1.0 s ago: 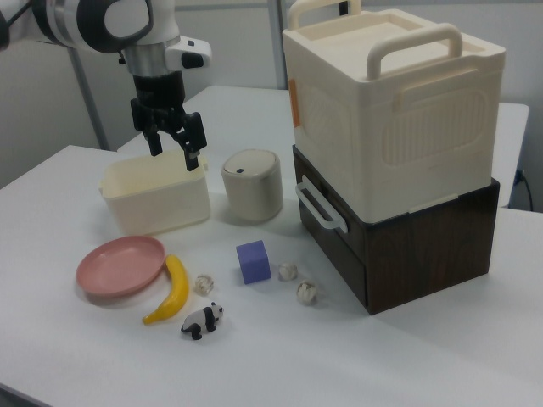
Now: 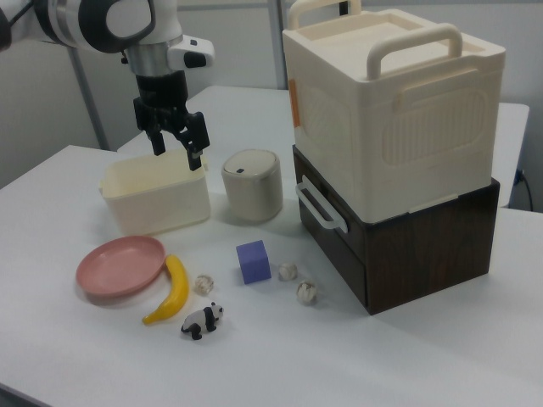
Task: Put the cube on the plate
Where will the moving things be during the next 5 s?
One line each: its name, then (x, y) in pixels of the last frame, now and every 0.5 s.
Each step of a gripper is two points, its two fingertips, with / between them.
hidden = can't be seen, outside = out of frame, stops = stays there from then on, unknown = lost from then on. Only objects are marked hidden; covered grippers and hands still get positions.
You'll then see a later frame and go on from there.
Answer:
gripper: (195, 168)/(163, 154) (194, 164)/(161, 151) (193, 160)/(160, 147) (193, 162)/(161, 149) (194, 162)/(162, 149) (194, 164)/(158, 152) (209, 174)/(172, 167) (236, 186)/(200, 182) (258, 214)/(223, 212) (254, 241)/(221, 237) (257, 258)/(235, 246)

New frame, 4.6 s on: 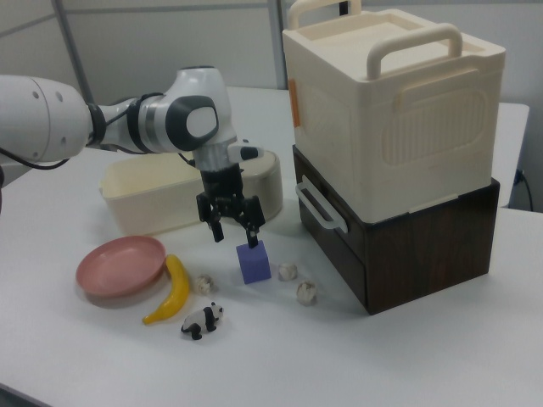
purple cube: (254, 262) (256, 263) (258, 265) (258, 257) (250, 243) (201, 249) (152, 254) (114, 259) (107, 263) (99, 265) (99, 265)
gripper: (253, 246)/(222, 241) (257, 260)/(238, 246) (254, 276)/(241, 258) (256, 283)/(249, 270) (248, 256)/(240, 244) (167, 230)/(158, 223) (107, 236)/(101, 229) (102, 243)/(93, 232) (114, 233)/(106, 222) (166, 177)/(144, 168) (195, 165)/(166, 151)

